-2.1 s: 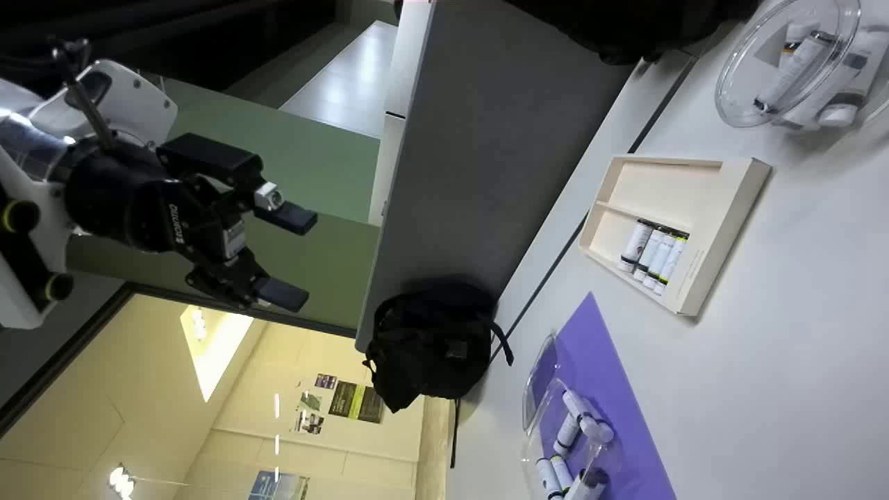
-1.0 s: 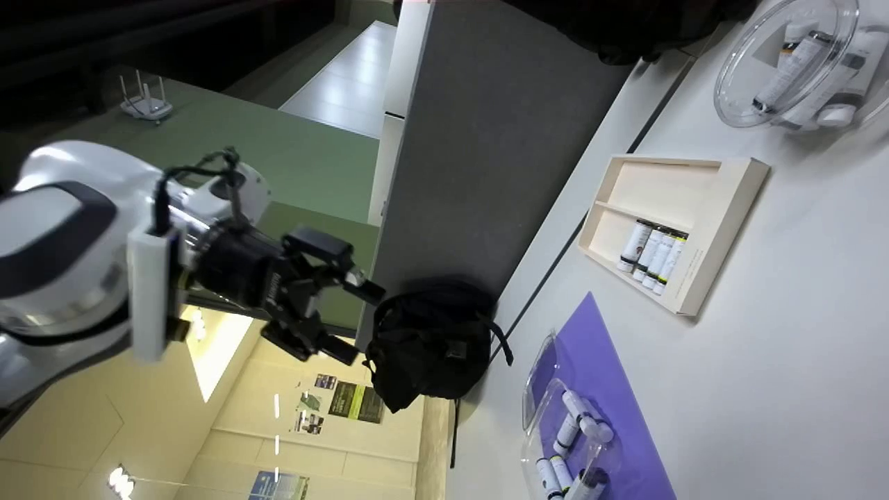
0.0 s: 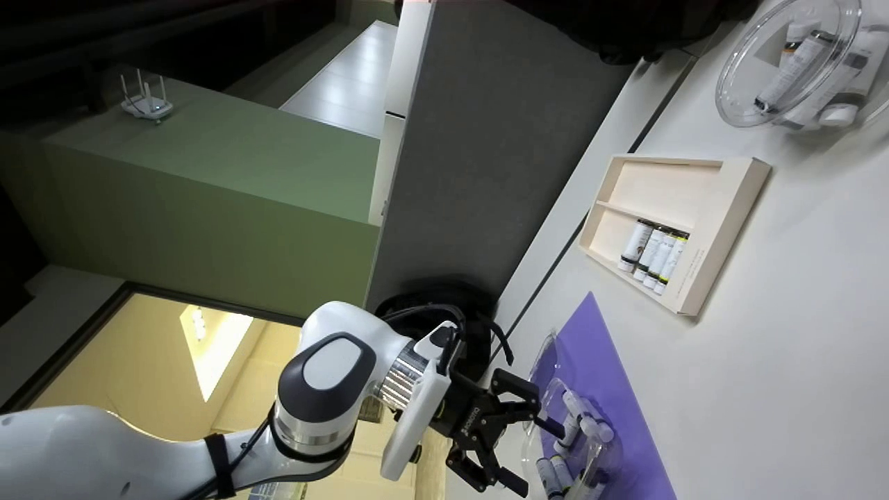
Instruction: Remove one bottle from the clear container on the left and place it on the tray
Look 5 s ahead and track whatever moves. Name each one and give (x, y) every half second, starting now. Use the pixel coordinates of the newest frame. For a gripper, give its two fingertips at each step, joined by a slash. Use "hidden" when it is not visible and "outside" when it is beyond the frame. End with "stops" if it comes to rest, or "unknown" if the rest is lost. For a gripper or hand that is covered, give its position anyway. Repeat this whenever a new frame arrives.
small white bottle: (578, 411) (578, 411) (578, 411) (578, 411) (578, 410) (580, 410) (583, 413) (587, 417) (588, 419) (587, 420) (561, 406)
black two-finger gripper: (564, 433)/(525, 492) (571, 435)/(537, 494) (571, 424)/(541, 481) (576, 414)/(551, 470) (581, 410)/(559, 465) (584, 409)/(563, 462) (590, 412)/(569, 462) (595, 414)/(575, 462) (597, 420)/(580, 460) (595, 428)/(585, 454) (576, 420)/(568, 439)

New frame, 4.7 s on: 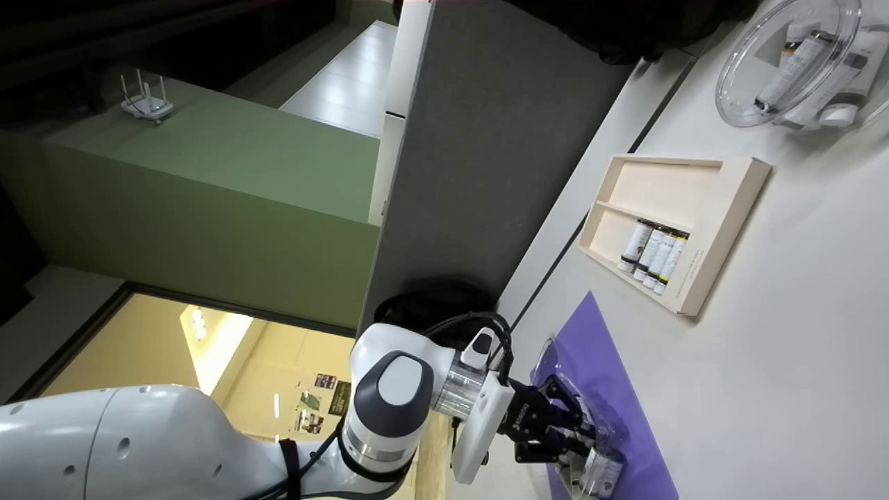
small white bottle: (586, 421) (540, 391) (514, 342) (489, 293) (466, 251) (466, 226) (475, 206) (500, 197) (559, 207) (596, 215) (607, 219)
black two-finger gripper: (594, 432)/(588, 451) (561, 408)/(551, 427) (533, 362)/(524, 379) (505, 315)/(497, 332) (478, 272)/(471, 284) (475, 247)/(469, 257) (481, 228)/(476, 239) (505, 217)/(501, 228) (567, 222)/(561, 234) (606, 227)/(599, 239) (617, 231)/(611, 243)

